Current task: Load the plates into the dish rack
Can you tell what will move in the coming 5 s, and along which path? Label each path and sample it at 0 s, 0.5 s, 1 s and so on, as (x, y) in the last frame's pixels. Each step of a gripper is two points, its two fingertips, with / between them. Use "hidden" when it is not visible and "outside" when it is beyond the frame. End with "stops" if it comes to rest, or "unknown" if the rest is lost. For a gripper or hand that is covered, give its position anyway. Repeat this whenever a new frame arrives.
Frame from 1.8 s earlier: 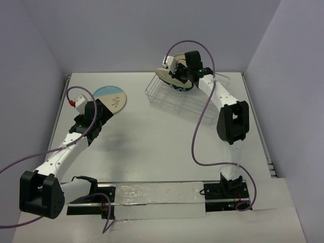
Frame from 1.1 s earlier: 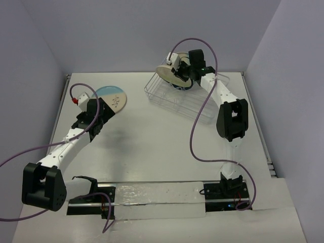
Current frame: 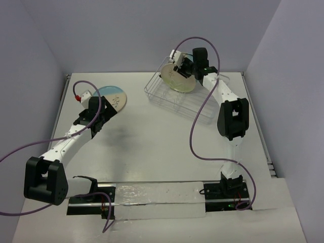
cream and blue plate: (109, 100) (109, 100) (109, 100) (109, 100) (109, 100) (110, 100) (115, 101) (137, 125) (142, 132) (142, 135) (142, 135)
robot's left gripper: (98, 120)/(112, 110) (99, 119)/(112, 109) (92, 118)/(104, 106) (86, 103)/(96, 91) (87, 109)/(95, 100) (92, 108)/(93, 107) (101, 113)/(101, 113) (119, 135)/(119, 135) (124, 140)/(124, 140) (116, 146)/(128, 140) (114, 139)/(128, 131)
robot's right gripper: (178, 72)/(180, 66) (175, 73)/(182, 60) (176, 52)/(191, 39) (181, 73)/(197, 67) (184, 87)/(200, 84) (184, 90)/(200, 88) (187, 93)/(203, 92) (177, 110)/(191, 106) (156, 132)/(170, 126) (148, 126)/(163, 121) (146, 126)/(161, 122)

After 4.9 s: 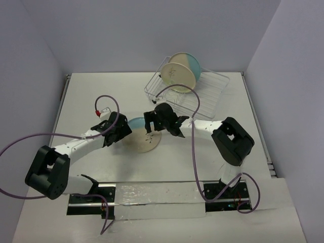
cream and blue plate: (142, 135) (142, 135) (144, 133) (144, 132) (144, 131) (142, 129) (141, 129) (140, 127) (150, 101) (166, 67) (172, 74)
robot's left gripper: (113, 139)/(127, 131) (120, 140)/(126, 136) (124, 136)/(125, 136) (125, 135)/(125, 135) (125, 135)/(125, 135) (124, 136)/(124, 136) (124, 136)/(124, 136) (123, 138)/(128, 135) (109, 127)/(123, 117) (105, 129)/(119, 119) (104, 128)/(118, 119)
robot's right gripper: (146, 126)/(161, 122) (148, 128)/(162, 124) (148, 129)/(162, 125) (148, 129)/(161, 125) (149, 126)/(161, 124) (146, 119)/(156, 118) (146, 124)/(152, 124) (145, 123)/(147, 123) (155, 93)/(157, 91) (169, 65)/(171, 62) (171, 71)/(173, 69)

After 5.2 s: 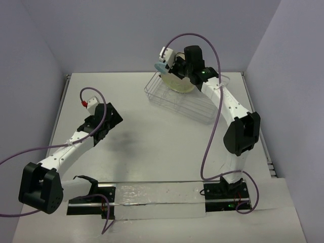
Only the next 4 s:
cream and blue plate: (173, 72) (173, 77) (173, 81) (173, 84) stops
robot's left gripper: (103, 126)/(118, 117) (103, 126)/(117, 116) (103, 126)/(117, 117) (103, 125)/(117, 116) (104, 124)/(118, 115) (105, 124)/(119, 115) (105, 121)/(119, 112) (104, 118)/(118, 108) (100, 120)/(114, 111)
robot's right gripper: (172, 69)/(173, 67) (172, 73)/(173, 71) (170, 80)/(171, 78) (170, 79)/(171, 77) (171, 76)/(173, 73) (171, 77)/(178, 66) (180, 54)/(196, 45) (207, 77)/(225, 82) (215, 116)/(230, 125)

